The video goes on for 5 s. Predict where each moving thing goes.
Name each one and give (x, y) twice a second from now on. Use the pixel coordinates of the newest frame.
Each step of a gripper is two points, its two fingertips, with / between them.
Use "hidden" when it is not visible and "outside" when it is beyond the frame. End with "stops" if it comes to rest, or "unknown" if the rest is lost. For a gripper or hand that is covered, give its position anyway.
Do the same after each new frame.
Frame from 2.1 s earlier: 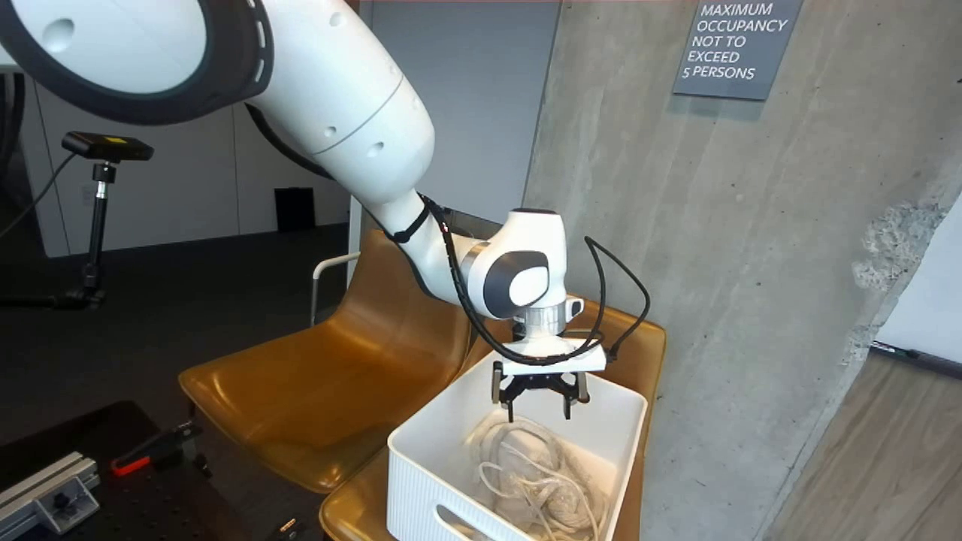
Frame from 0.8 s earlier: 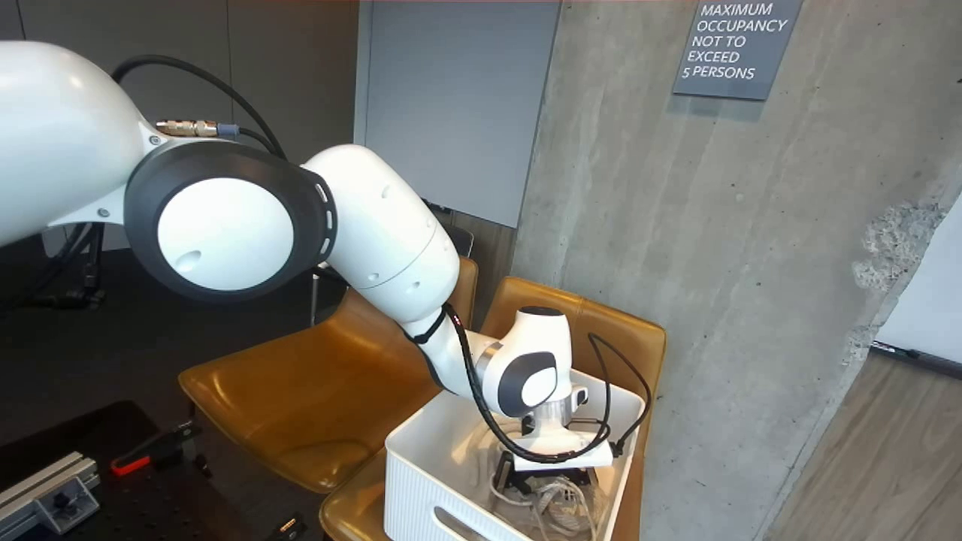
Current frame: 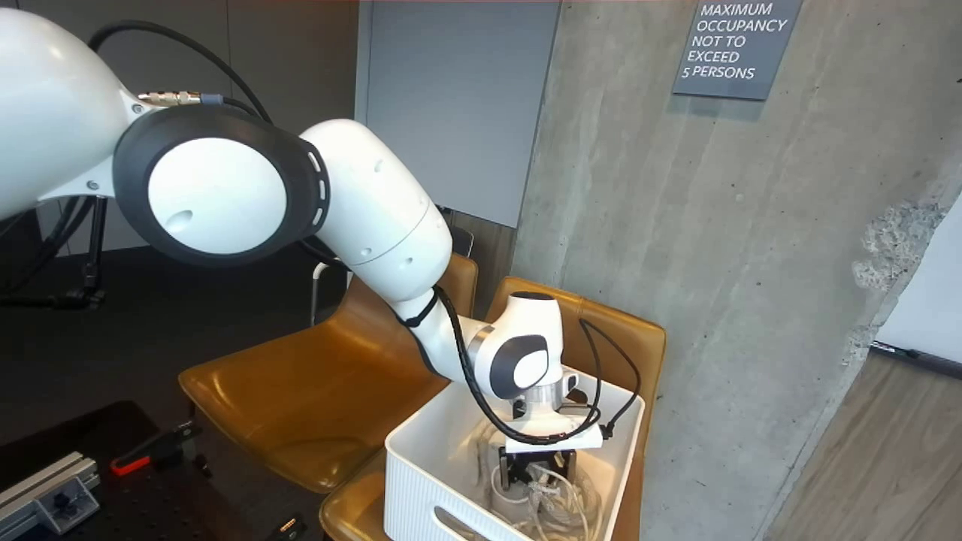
tangled white rope bundle: (535, 493) (528, 437) (520, 382) (489, 288) (444, 213) (404, 198) (381, 207) (384, 229) (380, 248) (377, 267) (371, 287)
short thick white rope: (520, 479) (523, 446) (526, 413) (504, 329) (473, 304) (455, 372) stops
gripper: (538, 497)/(538, 497) (537, 439)/(537, 439) (535, 330)/(535, 330) (501, 203)/(501, 203) (434, 123)/(434, 123) (408, 116)/(408, 116) (405, 131)/(405, 131) (392, 146)/(392, 146) (395, 174)/(395, 174) (383, 192)/(383, 192) (376, 215)/(376, 215)

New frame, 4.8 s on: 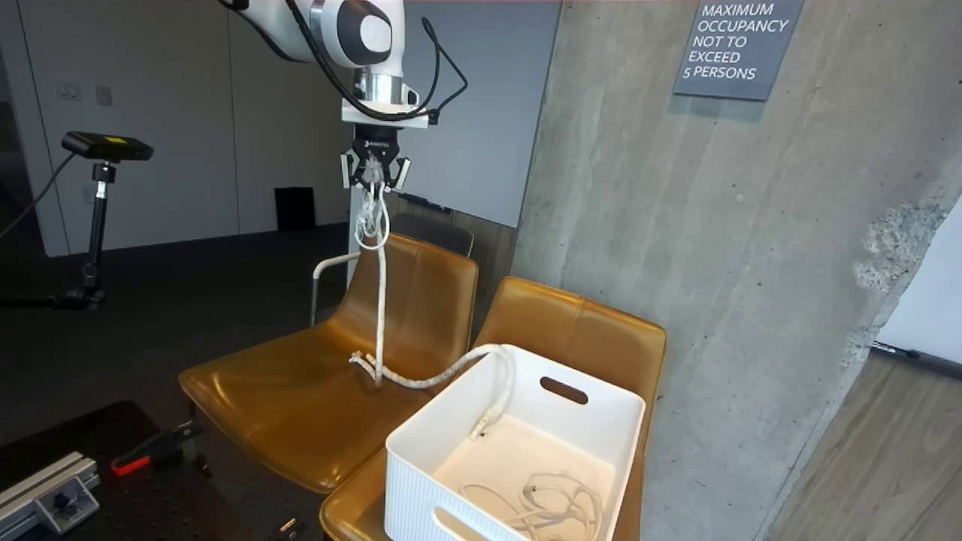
tangled white rope bundle: (374, 278) (357, 303) (344, 322) (343, 346) (343, 371) stops
short thick white rope: (455, 376) (455, 376) (455, 376) (455, 376) (455, 376) (455, 376) (455, 376) (455, 376) (455, 376) (456, 368) (452, 338)
gripper: (377, 203)/(377, 203) (371, 234)/(371, 234) (362, 263)/(356, 263) (377, 267)/(346, 266) (406, 266)/(362, 267) (426, 278)/(388, 287) (442, 320)/(412, 336) (465, 339)/(440, 357) (467, 357)/(456, 367) (474, 364)/(471, 366) (459, 307)/(456, 309)

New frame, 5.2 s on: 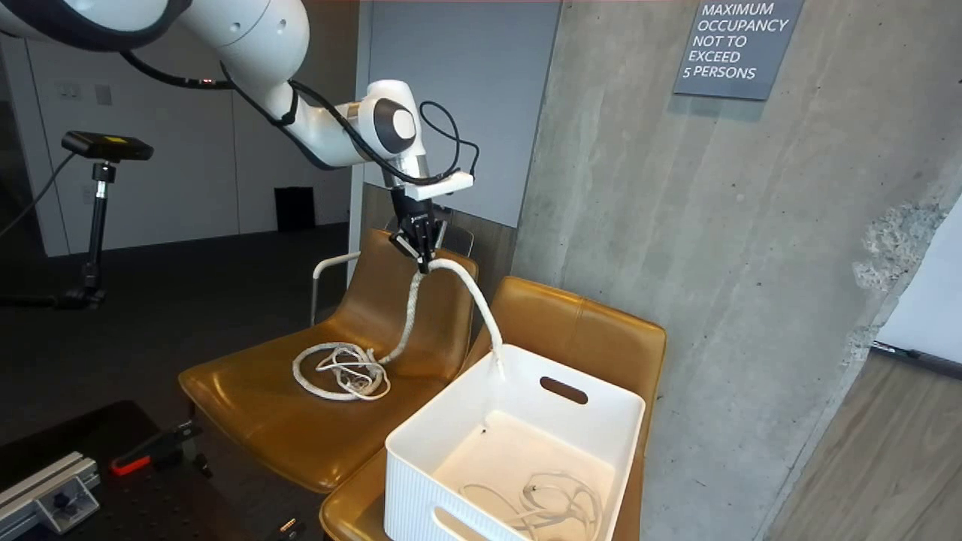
short thick white rope: (443, 308) (357, 244) (326, 245) (354, 286) (362, 323) (373, 376) stops
gripper: (431, 270)/(427, 272) (356, 197)/(352, 198) (323, 200)/(319, 201) (356, 241)/(351, 242) (354, 259)/(346, 260) (364, 254)/(333, 258) (408, 255)/(364, 261) (472, 283)/(423, 289) (498, 303)/(445, 307) (498, 313)/(445, 317) (549, 395)/(496, 400)

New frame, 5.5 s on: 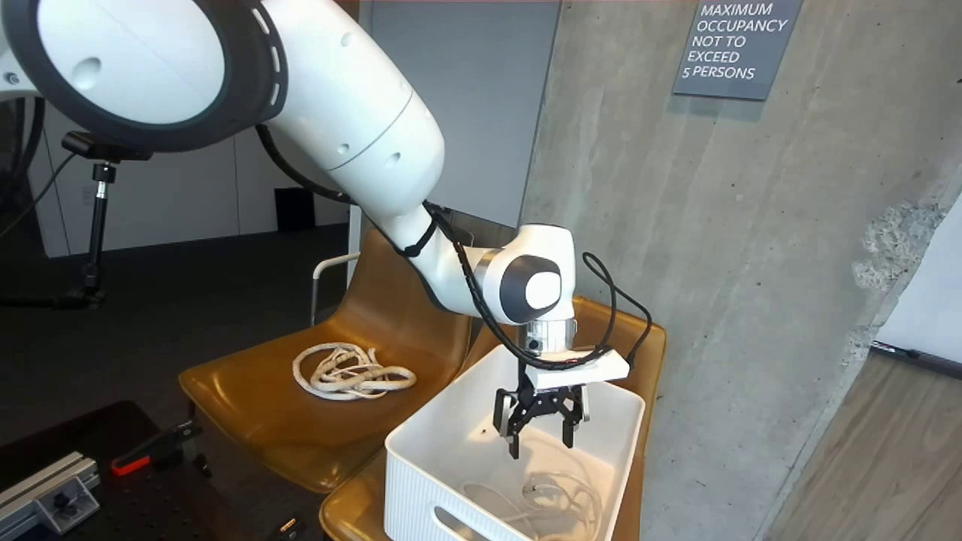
long thin white rope: (547, 505) (547, 505) (547, 505) (545, 509) (544, 511) (542, 507) (532, 491) (504, 435) (490, 374) (439, 318) (365, 307)
gripper: (566, 445)/(517, 456) (577, 470)/(534, 491) (560, 500)/(519, 526) (551, 522)/outside (529, 522)/(522, 527) (521, 512)/(521, 512) (527, 462)/(527, 462) (526, 356)/(526, 356) (477, 284)/(477, 284) (420, 228)/(420, 228) (325, 218)/(325, 218)

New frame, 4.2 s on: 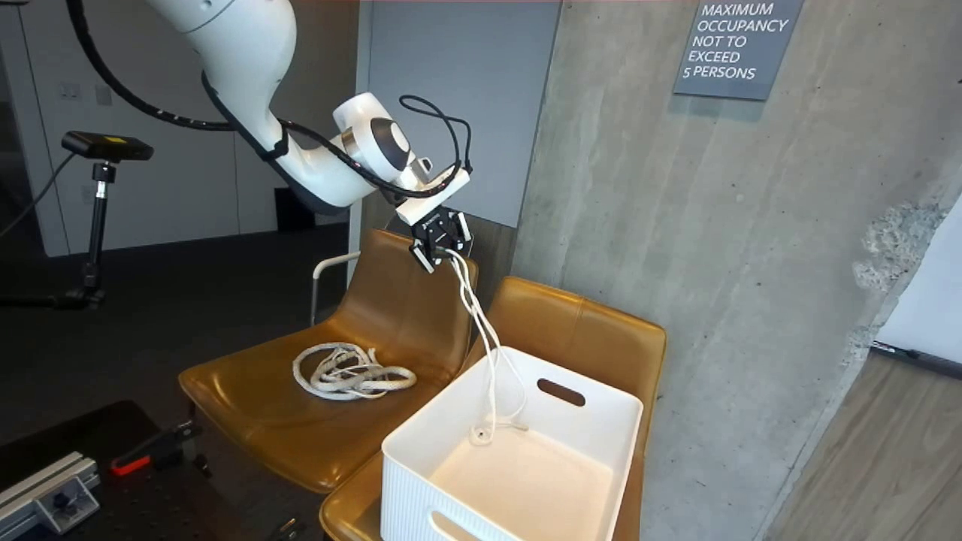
long thin white rope: (487, 349) (407, 298) (338, 317) (327, 352) (331, 327) (356, 281) (387, 233) (413, 204) (441, 209) (440, 226) (407, 257)
gripper: (460, 264)/(460, 264) (380, 212)/(380, 212) (316, 242)/(316, 242) (308, 287)/(308, 287) (316, 253)/(316, 253) (357, 167)/(357, 167) (422, 92)/(422, 92) (488, 45)/(488, 45) (504, 32)/(504, 32) (497, 38)/(497, 38) (432, 86)/(432, 86)

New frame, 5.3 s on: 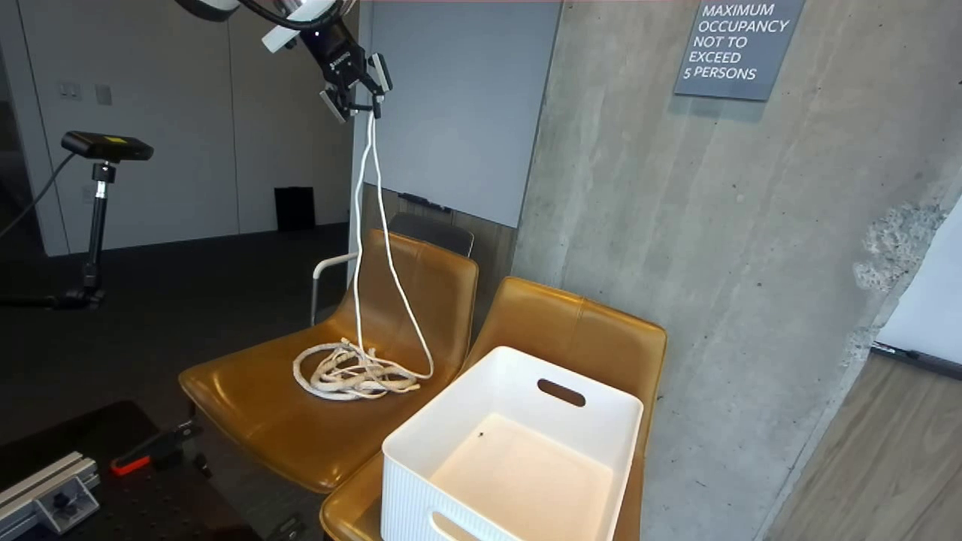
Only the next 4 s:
long thin white rope: (383, 275) (343, 308) (350, 331) (357, 360) (361, 377) stops
gripper: (384, 119)/(384, 119) (356, 182)/(356, 182) (386, 215)/(386, 215) (403, 254)/(385, 257) (432, 263)/(393, 269) (470, 298)/(424, 305) (503, 301)/(460, 312) (503, 321)/(464, 334) (502, 320)/(462, 333)

